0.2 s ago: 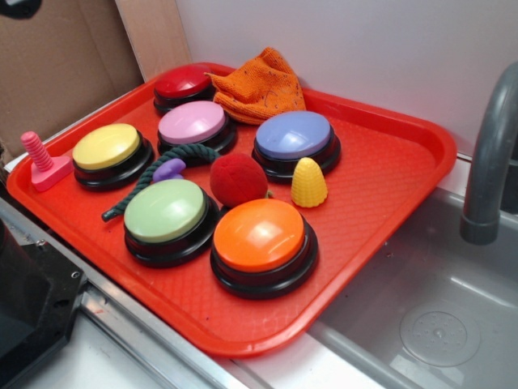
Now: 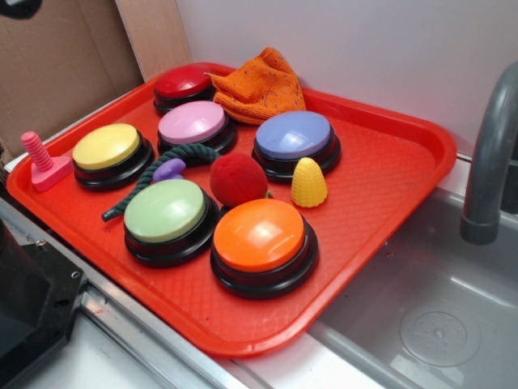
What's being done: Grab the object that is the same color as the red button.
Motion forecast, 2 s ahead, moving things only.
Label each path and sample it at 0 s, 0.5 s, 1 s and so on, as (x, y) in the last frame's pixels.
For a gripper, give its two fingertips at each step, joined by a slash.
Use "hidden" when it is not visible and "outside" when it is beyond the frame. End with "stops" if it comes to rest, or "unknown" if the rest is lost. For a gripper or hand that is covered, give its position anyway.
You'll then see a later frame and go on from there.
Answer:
red plush fruit: (239, 182) (239, 182) (239, 182) (244, 182) (259, 184)
robot's right gripper: outside/(24, 8) (35, 35)/(91, 38) (145, 108)/(212, 90) (219, 166)/(283, 152) (237, 182)/(294, 177)

